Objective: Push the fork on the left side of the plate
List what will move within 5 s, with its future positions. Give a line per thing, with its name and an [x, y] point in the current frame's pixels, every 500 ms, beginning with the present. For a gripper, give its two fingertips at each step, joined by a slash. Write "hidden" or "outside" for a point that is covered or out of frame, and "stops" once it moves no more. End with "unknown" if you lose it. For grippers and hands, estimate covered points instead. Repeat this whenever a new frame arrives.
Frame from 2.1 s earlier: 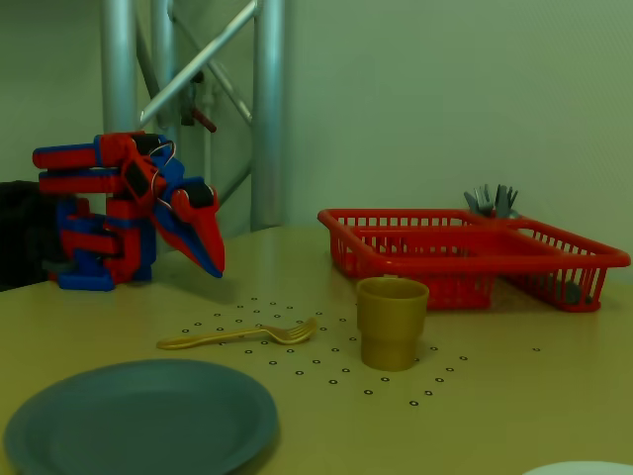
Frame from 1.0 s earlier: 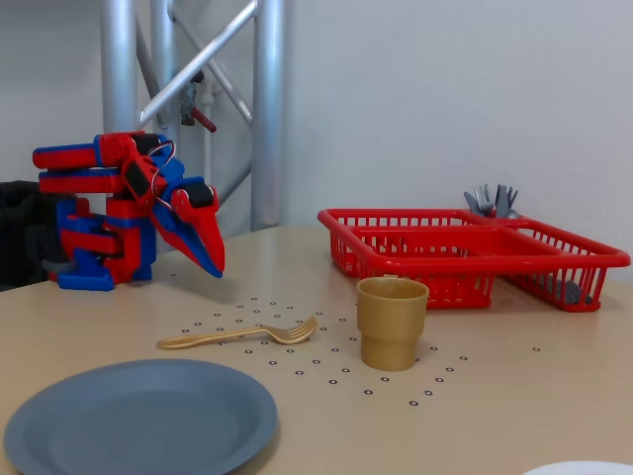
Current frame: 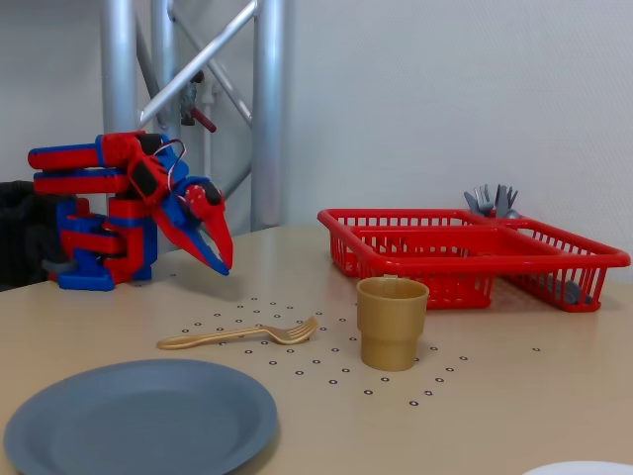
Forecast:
gold plastic fork: [240, 334] [240, 334] [240, 334] [240, 334] [240, 334] [241, 335] [242, 338] [243, 348] [243, 350] stops
gripper: [230, 282]/[230, 282] [229, 263]/[229, 263] [241, 275]/[241, 275] [233, 300]/[233, 300] [249, 310]/[249, 310] [252, 325]/[252, 325] [253, 336]/[253, 336] [250, 347]/[250, 347] [253, 339]/[253, 339] [283, 339]/[283, 339] [306, 347]/[306, 347]

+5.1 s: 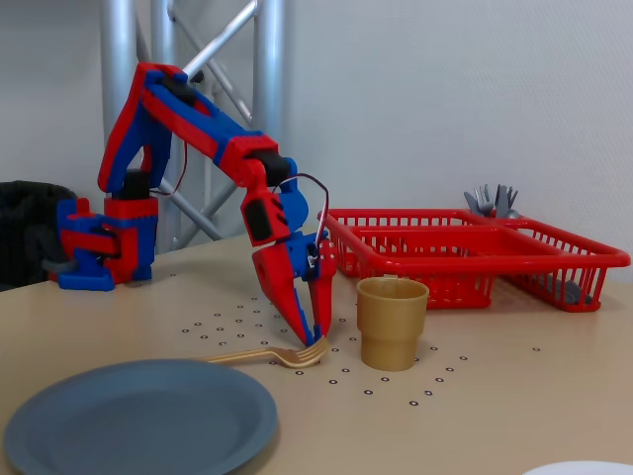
gold plastic fork: [247, 355] [245, 362] [243, 368] [242, 371] [242, 371] [242, 372] [240, 376] [234, 383] stops
gripper: [306, 350]/[306, 350] [286, 363]/[286, 363] [301, 359]/[301, 359] [307, 356]/[307, 356] [315, 349]/[315, 349] [310, 363]/[310, 363] [311, 374]/[311, 374] [287, 383]/[287, 383] [324, 304]/[324, 304] [289, 233]/[289, 233] [215, 280]/[215, 280]

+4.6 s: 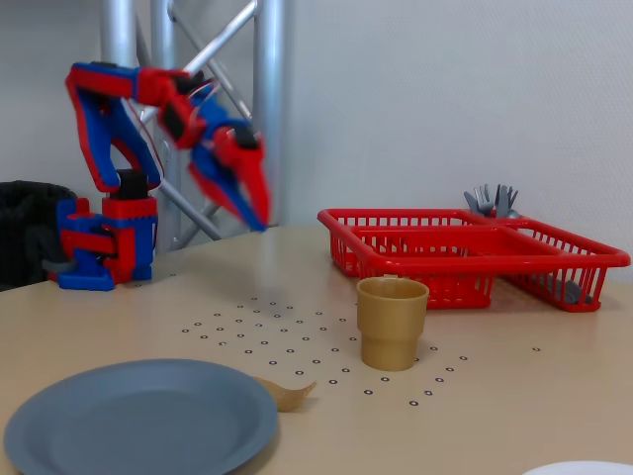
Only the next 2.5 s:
gripper: [270, 239]/[270, 239] [210, 288]/[210, 288] [197, 293]/[197, 293] stops

